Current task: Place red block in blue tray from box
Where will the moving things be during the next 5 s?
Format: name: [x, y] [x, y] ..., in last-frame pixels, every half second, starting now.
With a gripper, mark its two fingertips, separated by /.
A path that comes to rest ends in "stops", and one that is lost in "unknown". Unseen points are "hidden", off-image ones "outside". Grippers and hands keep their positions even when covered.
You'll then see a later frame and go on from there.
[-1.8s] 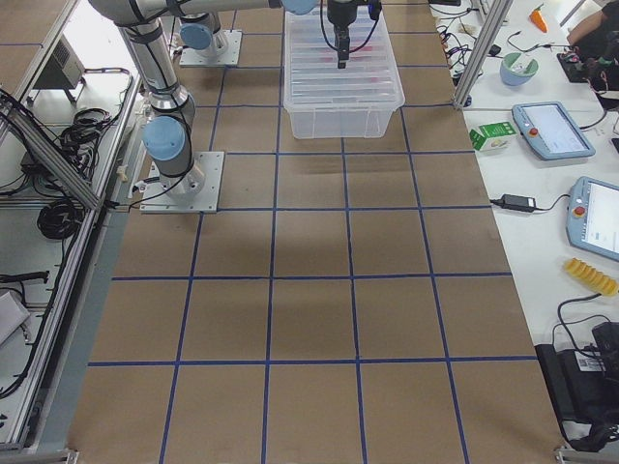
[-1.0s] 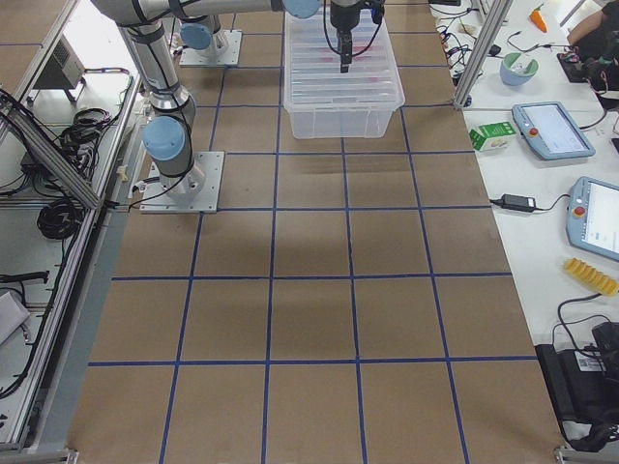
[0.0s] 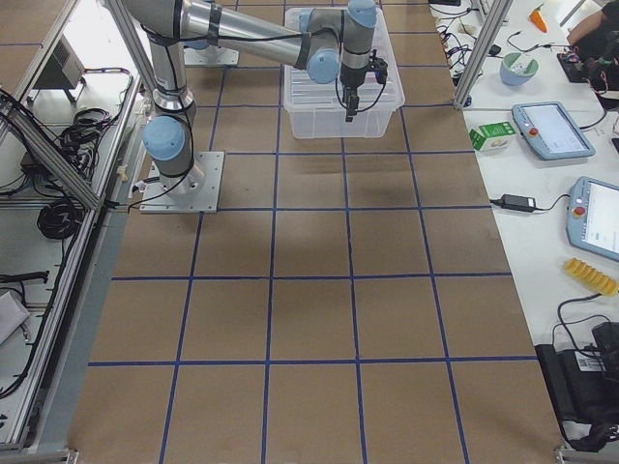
clear plastic box lid: [341, 56] [343, 67] [344, 77] [345, 84] [345, 87] stops
robot's left gripper: outside outside outside outside outside outside outside/[332, 10] [329, 15]/[327, 27] [325, 31]/[325, 43] [323, 38]/[323, 50] [322, 44]/[322, 56]
robot's right gripper: [346, 103]/[349, 121] [347, 115]/[351, 130] [349, 133]/[353, 148] [351, 144]/[354, 160] [352, 148]/[355, 164] [352, 148]/[355, 165] [356, 101]/[358, 121] [345, 63]/[346, 83] stops

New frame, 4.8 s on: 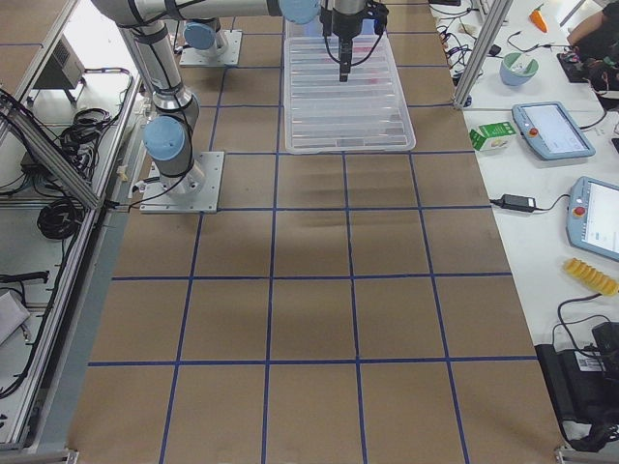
clear plastic box lid: [345, 92] [345, 92] [345, 92] [345, 92] [345, 92] [345, 92] [345, 92] [345, 92] [345, 88] [345, 82] [343, 72]
robot's left gripper: [324, 42]/[323, 54] [321, 47]/[320, 59] [321, 51]/[320, 61] [322, 54]/[322, 59] [329, 42]/[329, 47] [333, 7]/[333, 11] outside [335, 5]/[336, 9] [332, 17]/[332, 21] [332, 13]/[332, 21] outside/[334, 0]
robot's right gripper: [344, 61]/[344, 81] [343, 61]/[344, 81] [343, 61]/[343, 81] [343, 61]/[343, 81] [343, 61]/[343, 81] [343, 62]/[344, 82] [347, 91]/[349, 113] [340, 137]/[344, 162] [344, 159]/[347, 183] [346, 147]/[349, 170] [347, 131]/[349, 153]

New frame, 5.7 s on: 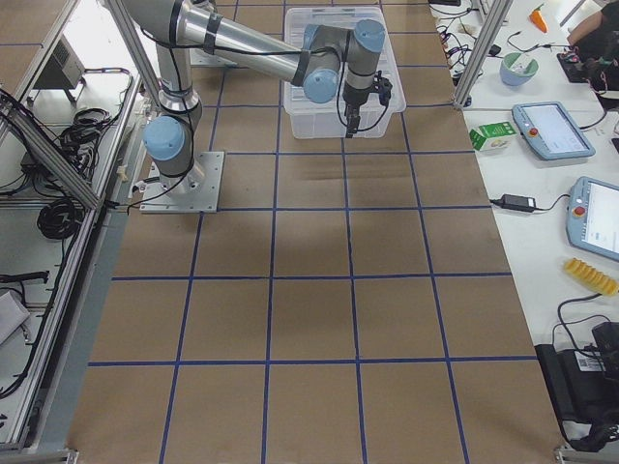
robot's right gripper: [348, 117]/[349, 137] [351, 112]/[353, 132] [358, 77]/[360, 97] [350, 50]/[351, 69] stops

